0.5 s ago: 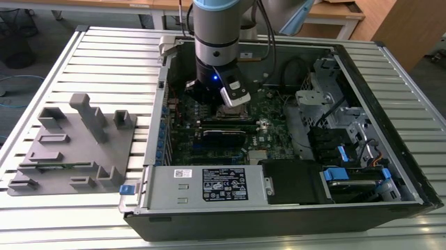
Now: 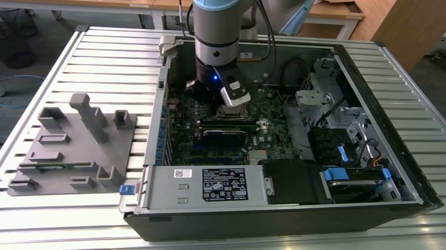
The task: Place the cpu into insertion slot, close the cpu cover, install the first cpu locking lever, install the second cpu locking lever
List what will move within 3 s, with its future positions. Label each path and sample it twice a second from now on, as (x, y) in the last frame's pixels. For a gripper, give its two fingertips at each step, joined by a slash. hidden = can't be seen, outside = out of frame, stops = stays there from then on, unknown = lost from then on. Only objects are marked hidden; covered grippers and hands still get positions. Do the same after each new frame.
cpu chip: (213, 111) (218, 111) (224, 111) (230, 112) (234, 111) (234, 108) (234, 106)
gripper: (215, 117)/(215, 117) (219, 117)/(219, 117) (225, 117)/(225, 117) (231, 117)/(231, 117) (235, 116)/(235, 116) (235, 114)/(234, 114) (234, 112)/(234, 112)

